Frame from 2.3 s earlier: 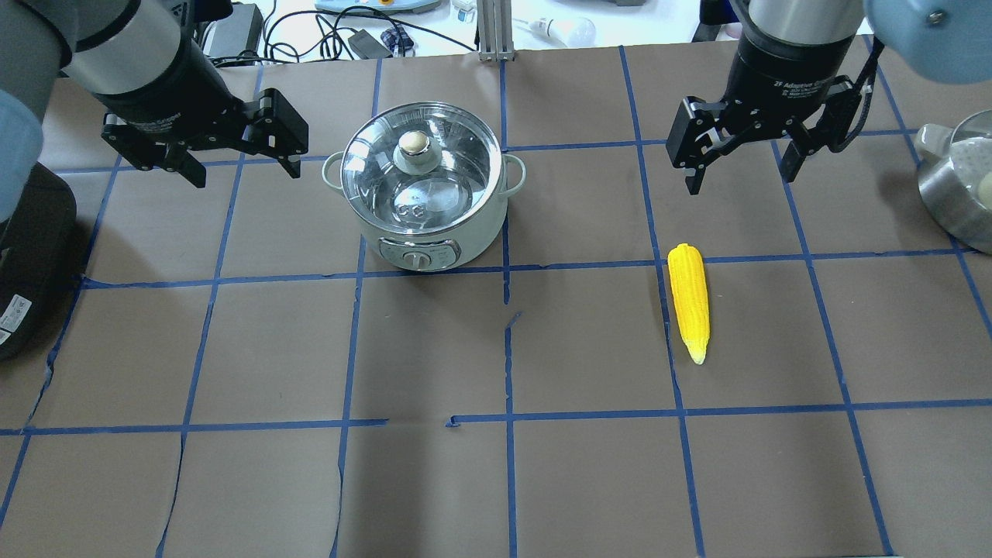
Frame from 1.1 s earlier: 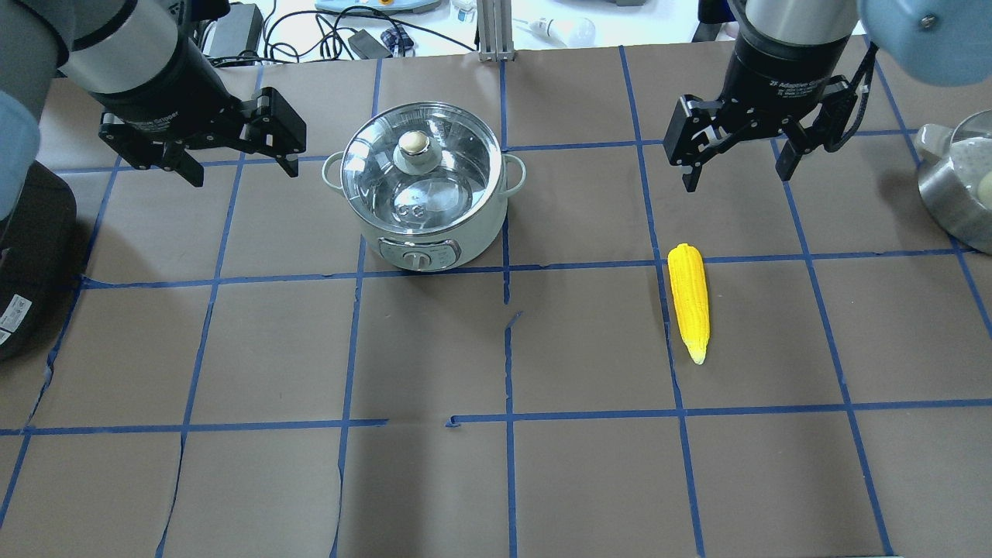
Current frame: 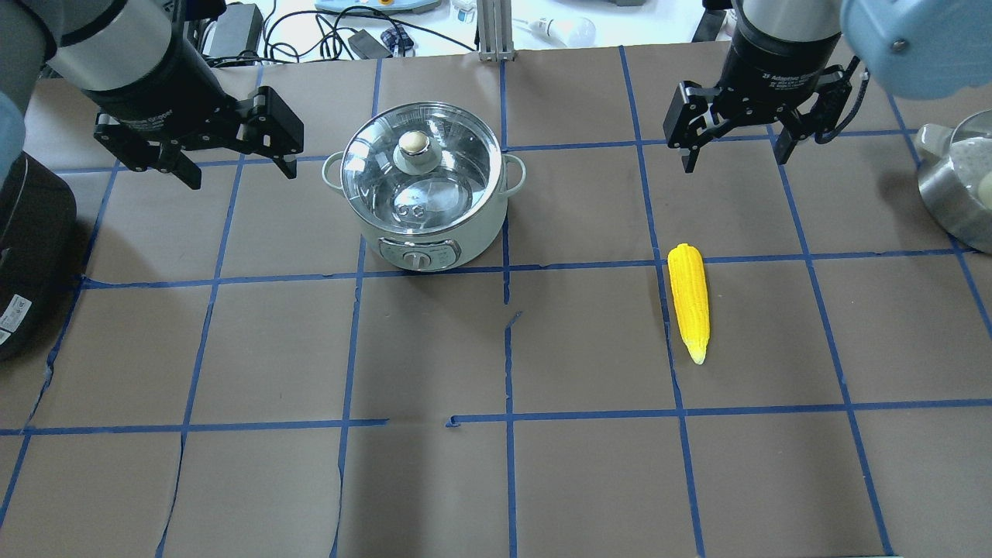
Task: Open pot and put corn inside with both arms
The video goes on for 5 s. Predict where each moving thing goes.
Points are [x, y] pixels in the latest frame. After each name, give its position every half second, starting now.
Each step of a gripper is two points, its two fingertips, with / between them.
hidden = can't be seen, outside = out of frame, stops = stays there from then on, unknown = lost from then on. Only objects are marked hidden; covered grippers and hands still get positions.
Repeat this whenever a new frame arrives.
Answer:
yellow corn cob: [690, 301] [690, 301] [690, 301] [690, 301] [690, 301] [690, 301] [690, 301] [690, 301] [691, 299] [692, 279] [692, 205]
robot's left gripper: [203, 182]/[290, 171] [193, 183]/[283, 172] [192, 186]/[282, 175] [192, 186]/[282, 175] [193, 186]/[282, 175] [231, 175]/[309, 165] [299, 126]/[366, 117] [373, 122]/[433, 115] [385, 139]/[443, 133] [392, 147]/[442, 143] [402, 146]/[432, 144]
robot's right gripper: [690, 167]/[774, 160] [691, 176]/[775, 168] [691, 177]/[776, 170] [683, 179]/[763, 172] [663, 210]/[732, 204] [676, 258]/[740, 257] [673, 281]/[733, 282] [666, 290]/[724, 292] [663, 291]/[713, 294] [676, 271]/[702, 272] [674, 188]/[703, 189]

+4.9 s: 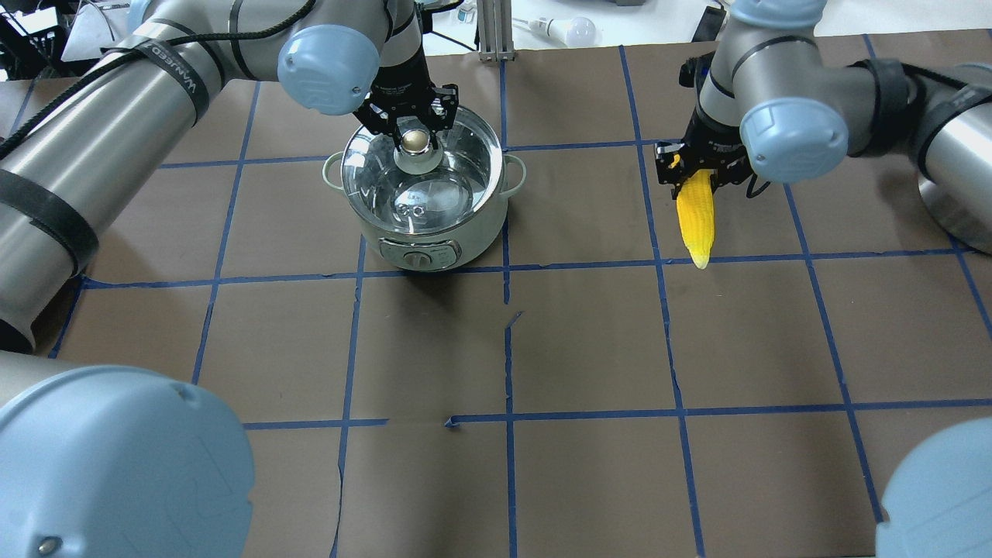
glass pot lid: [422, 167] [407, 157] [332, 131] [211, 184] [192, 228] [189, 265] [207, 270] [216, 274] stops
yellow corn cob: [696, 211] [655, 170] [582, 155] [489, 148] [458, 163] [438, 178] [427, 182] stops
robot's left gripper: [402, 146]/[432, 144] [394, 132]/[426, 130] [308, 107]/[342, 106] [184, 157]/[219, 153] [147, 216]/[180, 214] [172, 247]/[202, 246] [190, 252]/[218, 250] [196, 258]/[223, 257] [180, 253]/[229, 252] [169, 208]/[231, 206] [201, 179]/[281, 169]
robot's right gripper: [675, 197]/[704, 198] [641, 151]/[665, 152] [568, 136]/[591, 137] [479, 126]/[502, 129] [436, 124]/[459, 127] [415, 133]/[469, 138] [414, 127]/[475, 131] [442, 120]/[508, 123] [552, 117]/[623, 118] [645, 146]/[723, 139] [668, 159]/[751, 152]

